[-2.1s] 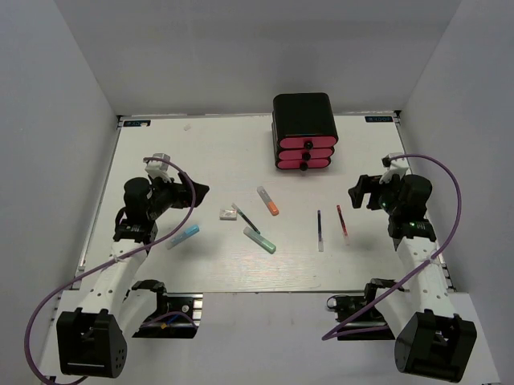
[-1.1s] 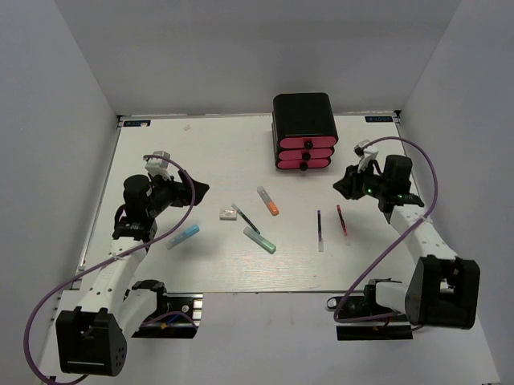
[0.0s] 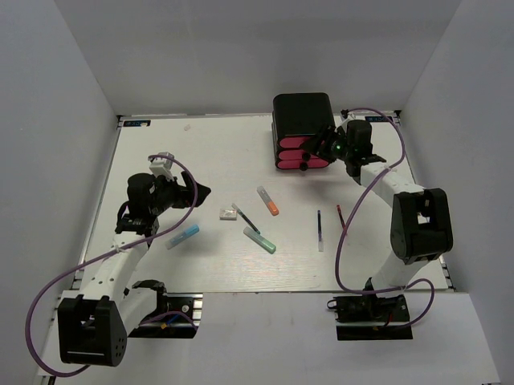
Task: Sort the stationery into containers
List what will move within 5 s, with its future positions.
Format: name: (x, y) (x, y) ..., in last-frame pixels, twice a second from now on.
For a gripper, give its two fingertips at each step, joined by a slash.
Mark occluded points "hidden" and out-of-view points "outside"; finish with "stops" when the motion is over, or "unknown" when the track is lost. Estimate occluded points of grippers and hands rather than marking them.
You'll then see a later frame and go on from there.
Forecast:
white eraser: (228, 214) (228, 214) (228, 214) (228, 214) (228, 214) (228, 214) hidden hidden hidden (304, 132) (308, 140)
pink drawer with black knob: (307, 131) (307, 131) (308, 147) stops
robot's left gripper: (190, 188)/(209, 189) (192, 189)/(211, 190) (198, 192)/(215, 191) (205, 196)/(225, 194) (213, 210)/(231, 212) (219, 195)/(235, 205) (221, 208)/(231, 223) (228, 210)/(232, 217) (246, 181)/(250, 188) (301, 129)/(305, 137) (312, 132)/(317, 139)
robot's right gripper: (301, 146)/(310, 150) (304, 145)/(309, 148) (307, 161)/(312, 163) (304, 164)/(319, 170) (310, 187)/(323, 187) (320, 187)/(333, 185) (324, 185)/(337, 184) (329, 183)/(341, 181) (333, 182)/(339, 181) (336, 182)/(336, 182) (338, 182)/(338, 182)

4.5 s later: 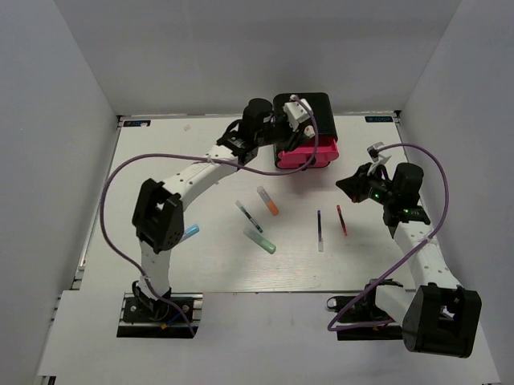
white eraser: (308, 132) (308, 141) (308, 148) hidden (308, 148) (308, 148) (307, 147) hidden hidden hidden hidden
pink drawer with black knob: (308, 148) (308, 148) (308, 148) (308, 148) (308, 148) (308, 148) (308, 146) (308, 139) (307, 132) stops
robot's left gripper: (304, 131)/(309, 138) (311, 132)/(316, 138) (307, 131)/(317, 144) (275, 128)/(295, 143) (215, 195)/(238, 206) (205, 191)/(230, 201) (205, 193)/(230, 204) stops
robot's right gripper: (337, 182)/(337, 182) (339, 182)/(339, 182) (339, 182)/(344, 180) (328, 185)/(337, 181) (310, 168)/(317, 170) (304, 167)/(311, 170) (305, 161)/(309, 163) (305, 153)/(309, 156) (303, 145)/(307, 148) (302, 146)/(309, 150) (303, 156)/(310, 159)

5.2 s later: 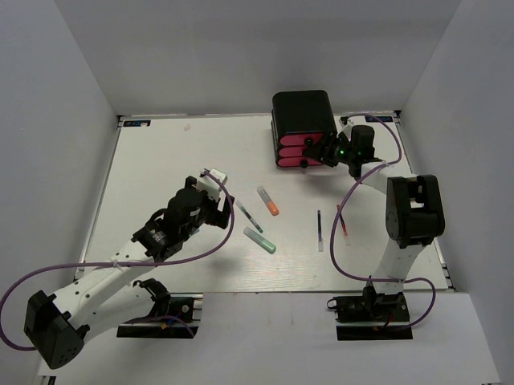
orange highlighter: (267, 201) (267, 201) (267, 201) (267, 201) (267, 201) (267, 201) (267, 201) (267, 201) (267, 201) (261, 199) (292, 158)
pink drawer with black knob: (305, 141) (305, 141) (305, 141) (305, 141) (307, 158) stops
robot's left gripper: (207, 194)/(231, 206) (208, 194)/(232, 207) (208, 195)/(232, 207) (208, 195)/(232, 207) (211, 196)/(234, 209) (233, 203)/(253, 207) (255, 196)/(270, 193) (260, 205)/(276, 199) (259, 207)/(272, 203) (258, 206)/(264, 204) (282, 166)/(287, 170)
robot's right gripper: (303, 153)/(310, 156) (303, 152)/(310, 155) (302, 151)/(308, 154) (302, 153)/(307, 156) (305, 171)/(310, 173) (304, 175)/(316, 179) (324, 175)/(341, 172) (347, 170)/(357, 169) (354, 171)/(364, 170) (354, 174)/(366, 171) (346, 182)/(346, 182)

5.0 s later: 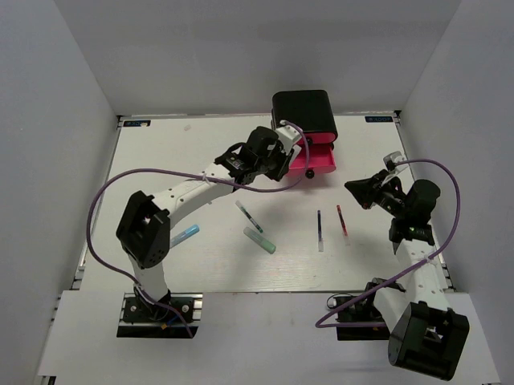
orange highlighter: (292, 158) hidden (305, 164) (305, 165) (305, 165) (305, 165) (305, 165) (305, 165) (305, 165) hidden hidden
robot's left gripper: (282, 166)/(287, 170) (299, 152)/(303, 157) (299, 147)/(305, 156) (290, 138)/(302, 151) (197, 201)/(223, 206) (165, 211)/(193, 211) stops
robot's right gripper: (346, 182)/(346, 182) (345, 182)/(347, 181) (344, 185)/(349, 180) (332, 197)/(345, 183) (295, 226)/(296, 222) (267, 237)/(271, 229) (259, 251)/(266, 239) (261, 246)/(264, 241) (266, 207)/(268, 201) (307, 159)/(308, 153) (309, 159)/(310, 147)

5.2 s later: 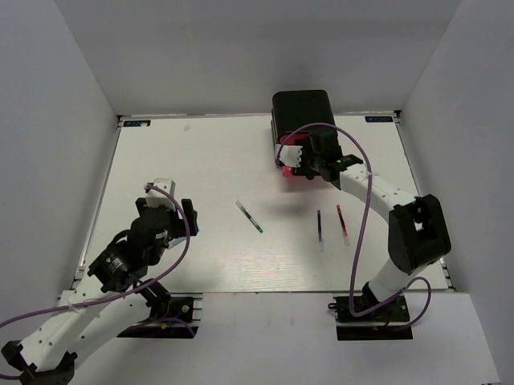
blue highlighter: (182, 237) (182, 237) (182, 237) (182, 237) (183, 239) (204, 237) (261, 181) (295, 154) (310, 150) (310, 152) (308, 157)
robot's left gripper: (168, 210)/(195, 211) (195, 222)/(213, 224) (183, 218)/(205, 228) (182, 223)/(200, 233) (188, 230)/(199, 235) (203, 229)/(209, 231) (264, 164)/(269, 166) (293, 130)/(297, 131) (301, 143)/(305, 142) (299, 143)/(304, 142) (295, 147)/(308, 145)
robot's right gripper: (308, 163)/(310, 146) (311, 148)/(312, 146) (304, 204)/(310, 193) (308, 208)/(315, 197) (311, 206)/(319, 195) (310, 210)/(323, 192) (330, 191)/(330, 191) (346, 182)/(346, 182) (351, 181)/(351, 181) stops

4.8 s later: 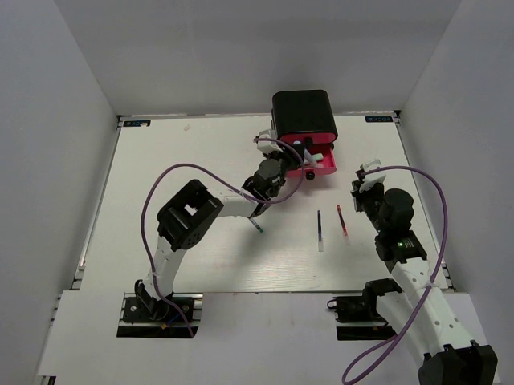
blue highlighter: (307, 154) (309, 161) (310, 164) (310, 164) (310, 164) (310, 163) (310, 160) (309, 155) hidden hidden hidden
pink drawer with black knob: (308, 160) (308, 160) (308, 160) (308, 160) (308, 160) (308, 160) (308, 157) (307, 151) (306, 145) (305, 141) (305, 140)
robot's left gripper: (296, 145)/(304, 144) (294, 148)/(311, 146) (251, 143)/(261, 144) (218, 212)/(239, 221) stops
robot's right gripper: (353, 182)/(353, 182) (350, 183)/(352, 182) (317, 206)/(333, 192) (308, 190)/(318, 188) (305, 183)/(315, 184) (306, 177)/(313, 178) (306, 173)/(312, 174) (305, 165)/(310, 165) (304, 159)/(309, 160) (304, 152)/(308, 154) (303, 152)/(308, 154)

